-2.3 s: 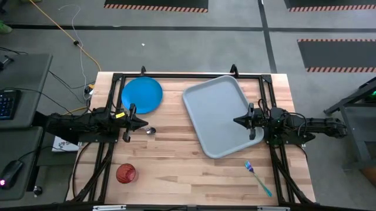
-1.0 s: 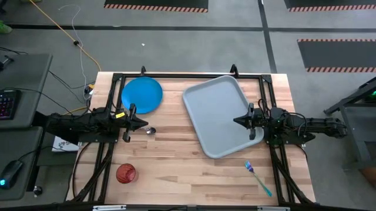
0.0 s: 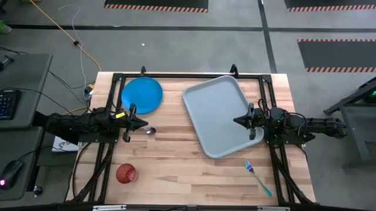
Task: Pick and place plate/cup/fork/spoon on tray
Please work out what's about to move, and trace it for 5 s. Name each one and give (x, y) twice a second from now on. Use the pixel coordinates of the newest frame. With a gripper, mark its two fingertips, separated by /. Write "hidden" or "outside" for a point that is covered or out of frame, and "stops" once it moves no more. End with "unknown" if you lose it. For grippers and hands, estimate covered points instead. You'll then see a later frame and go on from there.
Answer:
robot's left gripper: (148, 124)/(148, 124) (148, 124)/(148, 124) (148, 124)/(148, 124) (148, 124)/(148, 124) (147, 114)/(147, 117) (152, 122)/(150, 132) (147, 124)/(149, 132) (152, 128)/(155, 135) (150, 125)/(155, 133) (151, 128)/(155, 135) (151, 126)/(153, 129)

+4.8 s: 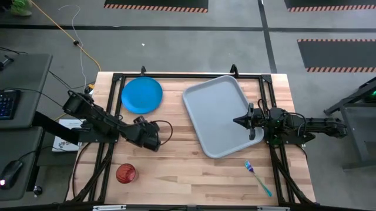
spoon with wooden handle: hidden hidden hidden (187, 116) (200, 107) (199, 101) (199, 103) (199, 105) (199, 107) stops
robot's left gripper: (151, 125)/(155, 132) (152, 127)/(152, 128) (169, 124)/(169, 124) (196, 116)/(196, 116) (200, 109)/(200, 109) (197, 99)/(197, 99) (198, 102)/(198, 102) stops
robot's right gripper: (233, 120)/(233, 120) (233, 120)/(233, 120) (233, 120)/(233, 120) (233, 120)/(233, 120) (233, 120)/(233, 120) (233, 117)/(233, 117) (239, 106)/(239, 106) (223, 104)/(224, 101) (201, 113)/(202, 104) (196, 116)/(196, 108) (197, 112)/(197, 112)

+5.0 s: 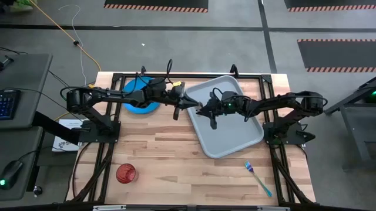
spoon with wooden handle: (199, 108) (210, 97) (214, 91) (211, 90) (209, 91) (208, 92) (208, 93) (208, 94) (206, 93) (201, 89) (198, 86)
robot's left gripper: (199, 104)/(199, 104) (187, 90)/(187, 95) (188, 96)/(190, 102) (197, 93)/(200, 101) (198, 93)/(202, 103) (199, 95)/(202, 103) (200, 98)/(202, 102) (201, 99)/(202, 100) (198, 97)/(198, 98) (183, 84)/(184, 85) (183, 79)/(183, 79)
robot's right gripper: (197, 112)/(197, 112) (209, 103)/(209, 103) (211, 90)/(211, 89) (205, 90)/(205, 90) (203, 93)/(203, 93) (202, 95)/(202, 95) (202, 95)/(202, 95) (201, 96)/(202, 94) (201, 96)/(203, 93) (205, 95)/(208, 90) (207, 87)/(210, 85)

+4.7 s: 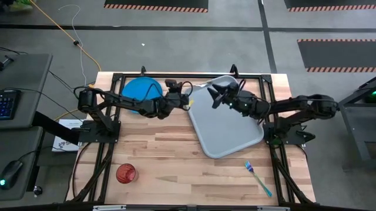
spoon with wooden handle: (198, 87) (198, 85) (197, 83) (197, 86) (201, 79) (203, 83) (205, 89) (207, 96) (208, 90) (208, 90) (208, 95)
robot's left gripper: (182, 83)/(182, 83) (183, 77)/(183, 78) (183, 76)/(182, 76) (185, 75)/(184, 79) (183, 79)/(183, 84) (187, 99)/(187, 107) (180, 103)/(179, 113) (177, 99)/(177, 109) stops
robot's right gripper: (208, 88)/(212, 85) (208, 86)/(210, 85) (208, 86)/(209, 86) (209, 86)/(209, 86) (215, 81)/(215, 81) (227, 83)/(227, 83) (222, 88)/(222, 88) (219, 91)/(219, 91) (222, 90)/(222, 90) (222, 89)/(222, 89) (221, 93)/(221, 93)

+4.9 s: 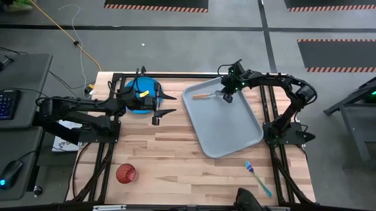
robot's left gripper: (177, 99)/(177, 109) (177, 99)/(177, 109) (177, 99)/(177, 109) (177, 100)/(177, 110) (177, 100)/(177, 110) (177, 100)/(177, 110) (177, 100)/(177, 110) (177, 100)/(177, 110) (177, 100)/(177, 110) (177, 100)/(177, 110) (172, 91)/(175, 99)
robot's right gripper: (221, 93)/(221, 93) (221, 94)/(221, 94) (220, 94)/(220, 94) (222, 94)/(223, 90) (224, 91)/(225, 87) (226, 92)/(227, 88) (223, 100)/(223, 100) (225, 96)/(225, 96) stops

